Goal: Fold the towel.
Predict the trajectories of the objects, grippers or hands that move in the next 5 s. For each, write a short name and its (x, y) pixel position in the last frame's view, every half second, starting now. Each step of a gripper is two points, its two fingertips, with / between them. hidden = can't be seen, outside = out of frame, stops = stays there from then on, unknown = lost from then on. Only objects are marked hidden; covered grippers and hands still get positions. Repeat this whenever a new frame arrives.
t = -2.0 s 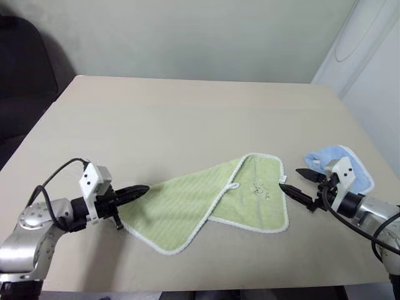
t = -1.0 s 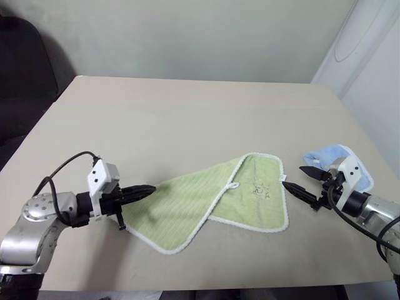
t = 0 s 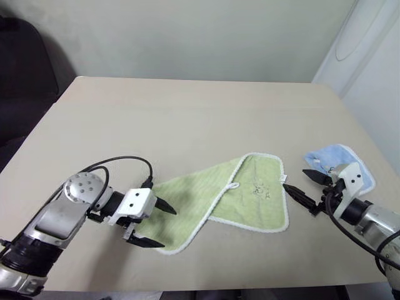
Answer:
green towel with white trim: (208, 202) (208, 202) (208, 202) (207, 202) (211, 197) (211, 196) (207, 193) (209, 179) (212, 162) (226, 100) (234, 161)
left gripper: (177, 214)/(165, 246) (185, 232)/(169, 264) (186, 236)/(173, 266) (181, 246)/(179, 251) (182, 215)/(181, 218) (173, 167)/(176, 170) (161, 152)/(164, 155) (154, 136)/(157, 138) (146, 115)/(148, 118) (144, 55)/(147, 58) (142, 149)/(144, 151)
right gripper: (283, 184)/(302, 170) (282, 184)/(302, 171) (281, 185)/(300, 171) (281, 183)/(300, 169) (272, 179)/(290, 165) (267, 161)/(284, 152) (264, 165)/(280, 156) (274, 149)/(286, 144) (287, 131)/(293, 128) (314, 73)/(317, 71) (321, 158)/(323, 157)

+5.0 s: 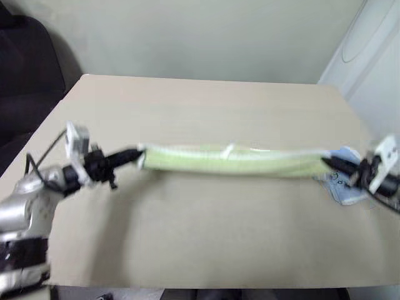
green towel with white trim: (234, 161) (224, 193) (227, 186) stops
left gripper: (142, 149)/(144, 151) (138, 196)/(139, 198) (139, 168)/(141, 170) (149, 160)/(151, 162) (149, 162)/(151, 164) (147, 160)/(157, 167) (124, 142)/(144, 149) (139, 139)/(158, 147) (151, 140)/(168, 149) (157, 142)/(174, 151) (160, 143)/(177, 151)
right gripper: (321, 158)/(323, 157) (309, 212)/(312, 211) (316, 191)/(318, 190) (302, 179)/(305, 177) (298, 178)/(300, 176) (292, 182)/(302, 174) (299, 167)/(318, 155) (312, 192)/(332, 181) (312, 202)/(327, 196) (303, 202)/(308, 211) (295, 199)/(301, 211)

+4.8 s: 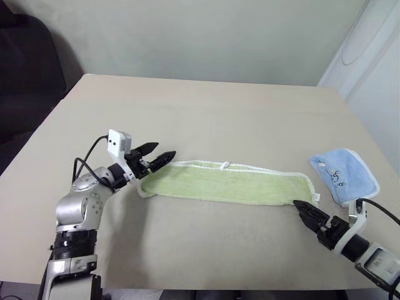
green towel with white trim: (226, 184) (227, 185) (228, 186) (242, 182) (237, 182) (222, 185) (219, 186) stops
left gripper: (159, 143)/(176, 151) (162, 144)/(179, 152) (164, 144)/(182, 152) (167, 143)/(184, 151) (169, 143)/(186, 151) (171, 143)/(188, 150) (171, 142)/(188, 149) (170, 142)/(188, 149) (168, 142)/(186, 149) (155, 140)/(173, 146) (135, 162)/(150, 165)
right gripper: (293, 201)/(299, 214) (299, 197)/(302, 206) (304, 194)/(306, 198) (319, 180)/(320, 183) (301, 167)/(302, 169) (256, 177)/(258, 179) (238, 190)/(240, 192) (251, 174)/(254, 174) (257, 171)/(259, 170) (253, 177)/(255, 176) (254, 161)/(256, 159)

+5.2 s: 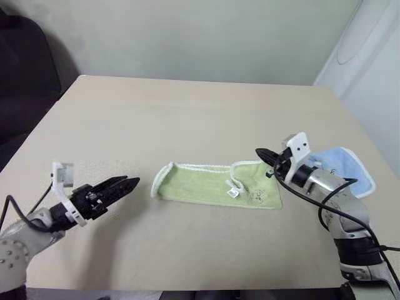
green towel with white trim: (219, 186) (219, 186) (220, 186) (220, 186) (229, 180) (244, 176) (254, 180) (254, 184) stops
left gripper: (127, 176)/(140, 179) (154, 191)/(157, 191) (161, 187)/(163, 189) (166, 182)/(167, 183) (181, 156)/(183, 158) (234, 147)/(236, 148) (277, 171)/(278, 173) (265, 177)/(270, 181) (245, 144)/(259, 152) (247, 156)/(252, 160) (248, 177)/(250, 179)
right gripper: (255, 150)/(258, 149) (251, 149)/(254, 149) (253, 148)/(255, 147) (255, 147)/(257, 146) (270, 138)/(272, 137) (290, 131)/(292, 130) (300, 132)/(303, 131) (301, 134)/(303, 133) (294, 137)/(296, 136) (266, 156)/(269, 155) (259, 179)/(261, 177)

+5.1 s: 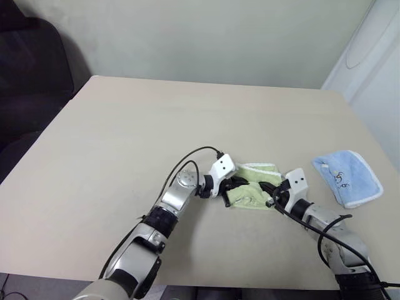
green towel with white trim: (255, 186) (255, 186) (256, 186) (259, 186) (266, 187) (266, 186) (198, 161) (115, 134) (98, 140) (90, 142) (83, 145)
left gripper: (248, 181)/(249, 183) (241, 179)/(240, 182) (233, 177)/(227, 181) (252, 184)/(246, 187) (262, 187)/(258, 190) (257, 184)/(256, 186) (192, 159)/(192, 161) (113, 132)/(114, 135) (105, 143)/(105, 150) (96, 153)/(92, 164) (81, 174)/(78, 182)
right gripper: (259, 183)/(261, 182) (260, 173)/(270, 167) (261, 159)/(281, 149) (261, 156)/(282, 146) (261, 153)/(283, 143) (261, 151)/(284, 141) (267, 135)/(290, 127) (274, 118)/(298, 112) (264, 122)/(288, 116) (260, 129)/(283, 123) (261, 132)/(284, 125)

